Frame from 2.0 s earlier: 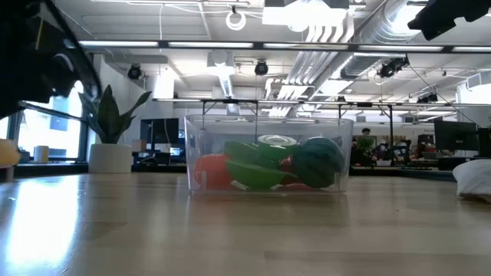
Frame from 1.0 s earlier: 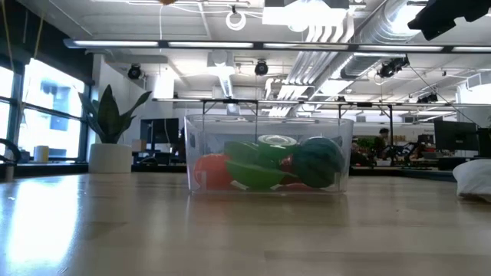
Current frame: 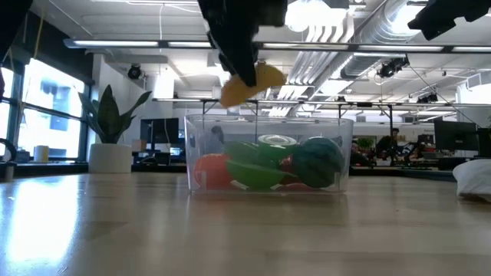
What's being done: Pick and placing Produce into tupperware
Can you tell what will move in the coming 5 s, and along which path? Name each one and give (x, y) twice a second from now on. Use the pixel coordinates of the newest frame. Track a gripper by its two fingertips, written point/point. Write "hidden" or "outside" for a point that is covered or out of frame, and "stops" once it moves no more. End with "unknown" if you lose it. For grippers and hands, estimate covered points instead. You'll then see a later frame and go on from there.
yellow toy mango: (252, 85) (246, 119) (238, 127) (230, 130) (230, 131) (231, 136) (237, 143) (241, 147) stops
robot's left gripper: (258, 96)/(260, 90) (247, 130)/(250, 127) (242, 134)/(246, 133) (234, 138)/(237, 137) (234, 138)/(236, 137) (233, 139)/(237, 137) (247, 122)/(252, 117) (260, 65)/(266, 55) outside outside (215, 10)/(217, 8)

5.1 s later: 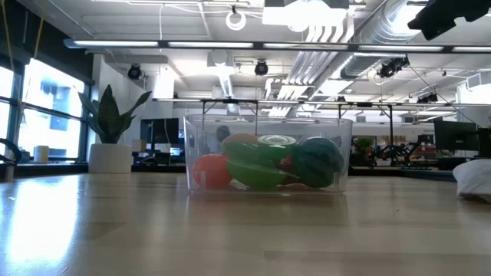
robot's left gripper: (227, 18)/(228, 15) outside outside outside outside outside outside outside outside outside outside
robot's right gripper: (393, 43)/(387, 47) (393, 43)/(387, 46) (389, 12)/(383, 21) outside outside outside outside outside outside outside outside

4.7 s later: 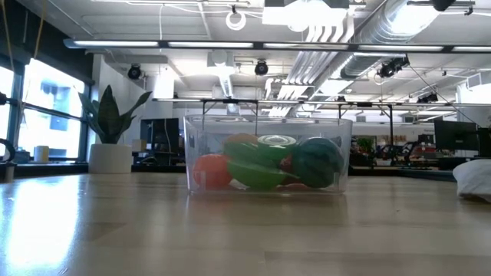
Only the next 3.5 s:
robot's left gripper: outside outside outside (127, 58)/(127, 58) (128, 63)/(128, 63) stops
robot's right gripper: outside outside (406, 13)/(406, 13) (398, 64)/(398, 64) (397, 69)/(397, 69) stops

